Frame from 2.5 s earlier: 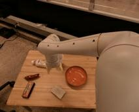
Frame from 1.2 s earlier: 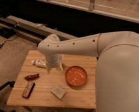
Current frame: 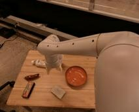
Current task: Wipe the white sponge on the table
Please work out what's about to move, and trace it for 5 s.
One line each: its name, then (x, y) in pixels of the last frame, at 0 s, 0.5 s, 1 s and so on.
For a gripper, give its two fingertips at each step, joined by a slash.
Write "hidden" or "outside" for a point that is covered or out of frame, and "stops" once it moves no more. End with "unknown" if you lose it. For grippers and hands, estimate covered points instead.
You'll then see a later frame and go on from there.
white sponge: (58, 92) (58, 92) (58, 92) (58, 92) (58, 92) (58, 92) (59, 93) (57, 92) (50, 90) (48, 88) (50, 84)
robot's right gripper: (49, 74)/(62, 72) (48, 81)/(62, 80) (51, 90)/(64, 88) (53, 92)/(66, 89) (53, 90)/(65, 88) (52, 91)/(64, 88) (55, 91)/(62, 90) (56, 90)/(59, 89) (51, 87)/(54, 86) (48, 85)/(51, 84) (49, 82)/(52, 82)

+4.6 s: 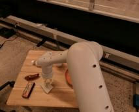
white sponge: (47, 87) (50, 83) (52, 80) (55, 82) (54, 87) (50, 91) (49, 92) (48, 91) (41, 87) (45, 82) (48, 80)
robot's right gripper: (48, 85)/(51, 84) (51, 81)/(54, 80) (53, 77)/(56, 77) (56, 79)/(59, 79) (56, 83)/(58, 82) (50, 89)/(53, 88) (49, 90)/(51, 89) (48, 90)/(51, 88) (41, 84)/(44, 83) (44, 80)/(46, 79) (47, 77)/(50, 76)

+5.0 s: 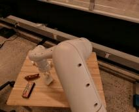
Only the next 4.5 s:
white sponge: (48, 80) (54, 82) (56, 86) (55, 90) (51, 93) (47, 93) (44, 89) (46, 84) (49, 82) (52, 83)
robot's right gripper: (47, 77)/(50, 76) (54, 79)/(56, 78) (56, 82)/(59, 81) (55, 87)/(57, 86) (51, 90)/(53, 88) (46, 91)/(49, 89) (44, 87)/(46, 86) (45, 81)/(47, 80) (49, 80)/(52, 79) (53, 80)/(56, 79)

